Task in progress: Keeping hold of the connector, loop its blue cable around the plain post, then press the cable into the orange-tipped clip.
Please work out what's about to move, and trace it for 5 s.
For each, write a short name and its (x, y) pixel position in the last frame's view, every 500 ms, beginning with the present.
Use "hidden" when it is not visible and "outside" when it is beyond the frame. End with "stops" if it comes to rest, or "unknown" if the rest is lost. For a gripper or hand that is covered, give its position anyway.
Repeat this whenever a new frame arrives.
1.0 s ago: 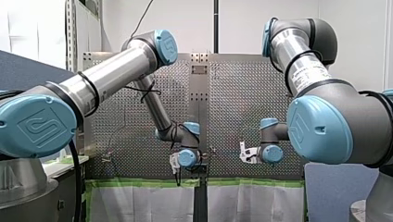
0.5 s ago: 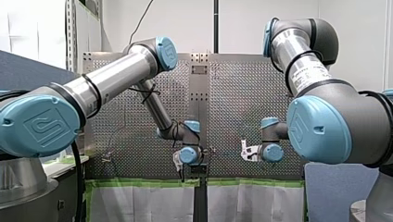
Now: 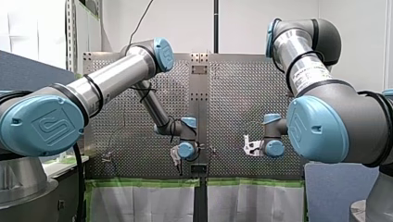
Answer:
robot's left gripper: (197, 147) (196, 145) (195, 148) (197, 152) (206, 150) (204, 160) (208, 155) (208, 154) (209, 154) (209, 154) (205, 147)

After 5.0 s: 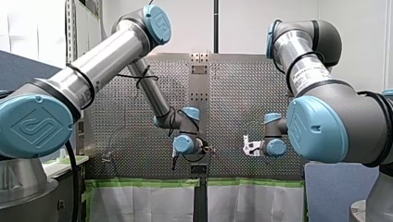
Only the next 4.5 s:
robot's left gripper: (205, 147) (192, 141) (184, 135) (177, 131) (169, 129) stops

